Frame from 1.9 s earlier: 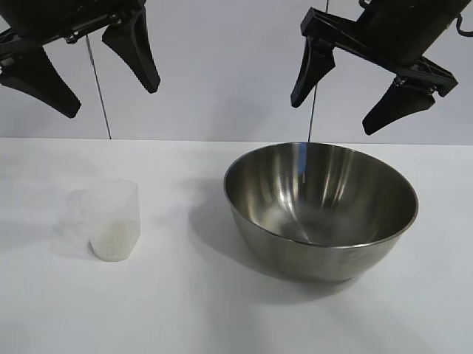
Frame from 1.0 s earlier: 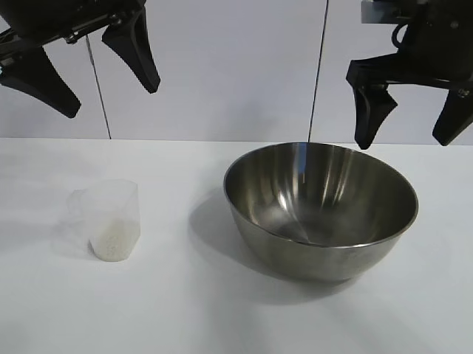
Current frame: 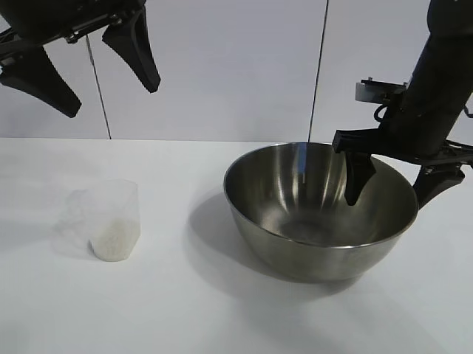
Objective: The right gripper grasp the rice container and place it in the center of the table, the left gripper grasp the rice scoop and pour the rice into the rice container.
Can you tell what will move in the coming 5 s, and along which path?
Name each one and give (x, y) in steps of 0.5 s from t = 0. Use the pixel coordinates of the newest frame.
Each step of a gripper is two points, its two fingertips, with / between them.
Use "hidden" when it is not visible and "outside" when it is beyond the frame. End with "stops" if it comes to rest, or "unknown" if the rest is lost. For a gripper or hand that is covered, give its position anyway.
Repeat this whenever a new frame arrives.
stainless steel bowl: (321, 211) (315, 211) (298, 205) (279, 201) (247, 212) (249, 225) stops
robot's left gripper: (86, 110)/(137, 95) (87, 110)/(137, 94) (87, 110)/(137, 94) (87, 110)/(138, 94) (87, 110)/(138, 94) (89, 106)/(140, 90) (90, 105)/(140, 89) (90, 104)/(139, 90) (86, 78)/(131, 71) outside/(49, 79) outside/(13, 120)
robot's right gripper: (365, 206)/(406, 210) (378, 222)/(386, 223) (368, 213)/(369, 213) (347, 204)/(347, 204) (316, 216)/(317, 217) (317, 228)/(320, 229) (295, 191)/(334, 201) (345, 127)/(387, 142) (342, 125)/(384, 142) stops

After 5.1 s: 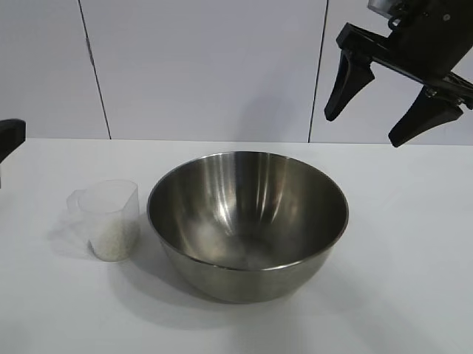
clear plastic rice scoop: (109, 219) (109, 219) (109, 219) (109, 219) (109, 219) (109, 219) (113, 218) (117, 216) (109, 213) (117, 206) (131, 139)
robot's left gripper: outside/(9, 134) outside/(28, 249) (21, 244)/(55, 260) (26, 238)/(60, 251) (34, 224)/(68, 236) (37, 241)/(70, 254) (52, 222)/(84, 233) (65, 204)/(94, 213) (83, 205)/(85, 206) (92, 196)/(93, 196) (105, 122)/(106, 123)

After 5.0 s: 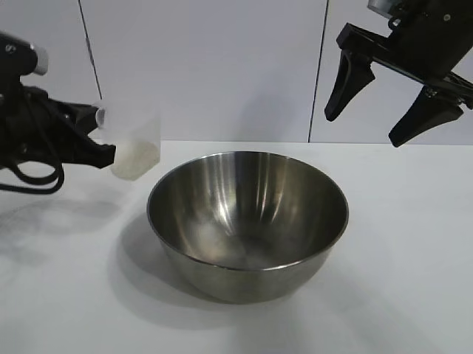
clear plastic rice scoop: (131, 139) (180, 107) (215, 119) (222, 144) (234, 156) (237, 159) (237, 156) (235, 160) (234, 156) (278, 105) (218, 54)
robot's left gripper: (105, 122)/(106, 123) (168, 78)/(168, 79) (212, 84)/(212, 85) (230, 102)/(230, 104) (263, 126)/(262, 127) (269, 138)/(268, 138) (275, 133)/(274, 133) (274, 146)/(273, 147) (269, 142)/(268, 143) (290, 53)/(290, 54) (218, 16)/(219, 17)
robot's right gripper: (342, 124)/(383, 140) (351, 129)/(394, 143) (351, 128)/(394, 143) (352, 130)/(395, 144) (352, 131)/(396, 145) (353, 132)/(396, 146) (353, 132)/(396, 146) (353, 133)/(396, 146) (353, 133)/(396, 146) (351, 132)/(394, 146) (345, 127)/(387, 143)

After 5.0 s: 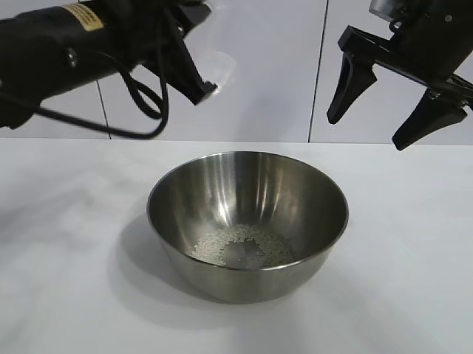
clear plastic rice scoop: (213, 50) (116, 33) (64, 118) (89, 167) (94, 180) (100, 199) (104, 214) (108, 217) stops
robot's left gripper: (203, 10)/(204, 11) (80, 17)/(81, 17) (25, 107)/(26, 107) (55, 193)/(56, 194) (61, 196)/(61, 197) (72, 186)/(72, 187) (73, 212)/(74, 212) (50, 225)/(80, 235) outside/(42, 230) outside/(50, 184) (9, 73)/(66, 65)
robot's right gripper: (345, 127)/(387, 143) (340, 121)/(381, 138) (340, 120)/(381, 137) (339, 118)/(379, 135) (338, 116)/(378, 133) (338, 115)/(378, 132) (337, 115)/(377, 132) (337, 115)/(377, 132) (337, 116)/(378, 133) (336, 116)/(379, 134) (334, 116)/(376, 135)

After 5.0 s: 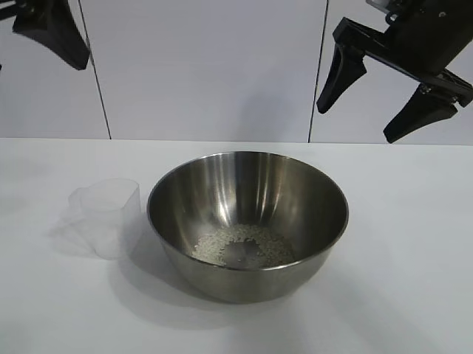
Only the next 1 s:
robot's left gripper: (5, 77)/(62, 68) (91, 100)/(141, 85) (103, 101)/(152, 83)
robot's right gripper: (335, 117)/(377, 135) (325, 110)/(366, 131) (323, 109)/(364, 130)

